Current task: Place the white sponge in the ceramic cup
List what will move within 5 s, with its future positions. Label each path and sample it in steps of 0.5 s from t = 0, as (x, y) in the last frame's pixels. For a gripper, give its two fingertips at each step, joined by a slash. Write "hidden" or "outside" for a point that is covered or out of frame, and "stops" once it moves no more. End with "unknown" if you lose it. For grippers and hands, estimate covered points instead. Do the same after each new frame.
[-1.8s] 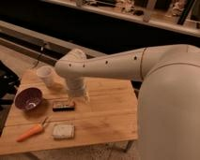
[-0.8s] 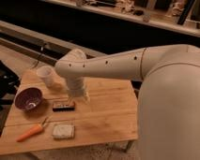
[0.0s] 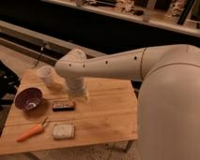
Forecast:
robot's right gripper: (70, 105)/(90, 103) (70, 105)/(90, 103) (70, 105)/(90, 103) (70, 105)/(90, 103) (62, 114)/(80, 104) (55, 120)/(70, 105) (56, 126)/(69, 109) (56, 126)/(70, 109) (51, 132)/(61, 113) (46, 138)/(52, 117) (44, 141)/(48, 121)

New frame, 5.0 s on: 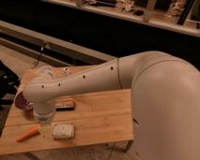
robot's right gripper: (44, 141)/(48, 121) (48, 142)/(51, 122) (47, 143)/(51, 124) (50, 144)/(54, 124) (50, 142)/(56, 122) (48, 146)/(53, 125) (50, 145)/(54, 125) (51, 145)/(55, 124) (51, 145)/(55, 124) (52, 143)/(56, 123) (53, 146)/(56, 125)

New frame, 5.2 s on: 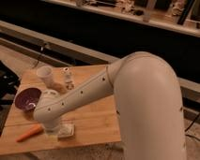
white sponge: (63, 131) (62, 131) (60, 129) (54, 122) (46, 115) (41, 105) (36, 92) (32, 85) hidden hidden hidden
robot's right gripper: (52, 146)/(56, 126) (53, 140)/(54, 134) (51, 136)/(51, 135) (44, 126)/(44, 124) (36, 118)/(37, 116) (31, 106)/(31, 105) (28, 95)/(28, 94) (23, 88)/(24, 87) (26, 80)/(26, 78) (28, 76)/(28, 75) (30, 72)/(31, 71)

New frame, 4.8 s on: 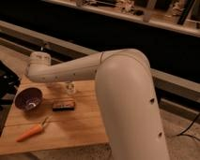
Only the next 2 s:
robot's right gripper: (29, 74)/(30, 73) (29, 70)/(30, 69) (27, 70)/(28, 69) (29, 68)/(30, 67) (29, 70)/(29, 69)

